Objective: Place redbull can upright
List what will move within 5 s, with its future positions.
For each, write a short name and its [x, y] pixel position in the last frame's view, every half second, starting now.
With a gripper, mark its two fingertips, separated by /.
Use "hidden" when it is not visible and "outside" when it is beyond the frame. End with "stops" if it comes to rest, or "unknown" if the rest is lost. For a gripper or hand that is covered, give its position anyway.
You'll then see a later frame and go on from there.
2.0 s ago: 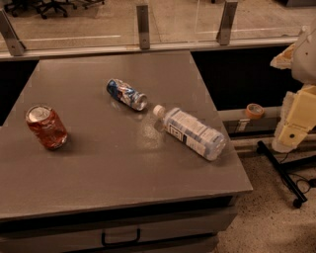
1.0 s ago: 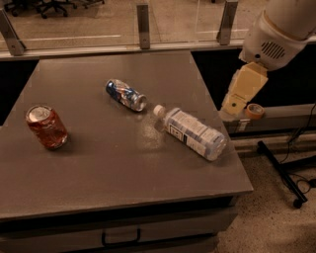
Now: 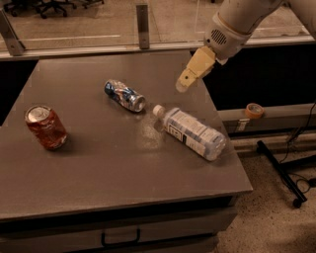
blue and silver Red Bull can: [126, 95] [126, 95] [126, 95] [126, 95] [126, 95] [126, 95] [126, 95] [125, 96] [122, 100] [120, 91] [118, 83]
robot gripper with yellow fingers: [180, 88]/[221, 63] [175, 91]/[217, 64] [150, 98]/[196, 65] [123, 103]/[172, 67] [99, 104]/[149, 69] [93, 106]/[140, 71] [96, 106]/[141, 73] [103, 108]/[135, 83] [106, 106]/[123, 90] [104, 96]/[119, 82] [103, 86]/[115, 74]

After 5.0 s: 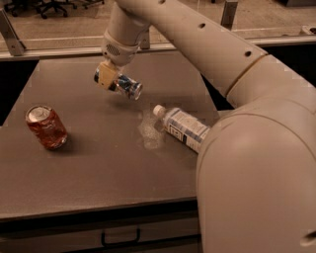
blue and silver Red Bull can: [118, 83] [115, 81] [112, 80] [110, 78] [109, 77] [108, 76] [107, 72] [108, 73] [110, 74] [111, 75] [113, 77]
robot gripper with yellow fingers: [103, 86]/[115, 74] [100, 85]/[112, 72] [97, 83]/[108, 69] [95, 81]/[105, 67] [94, 79]/[103, 64] [94, 77]/[101, 60] [93, 72]/[101, 56] [96, 72]/[103, 57] [98, 72]/[105, 58] [102, 74]/[108, 59] [103, 77]/[110, 61]

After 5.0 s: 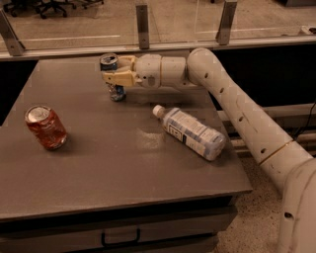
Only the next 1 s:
robot gripper with yellow fingers: [103, 77]/[110, 61] [104, 85]/[117, 59] [112, 90]/[131, 46]

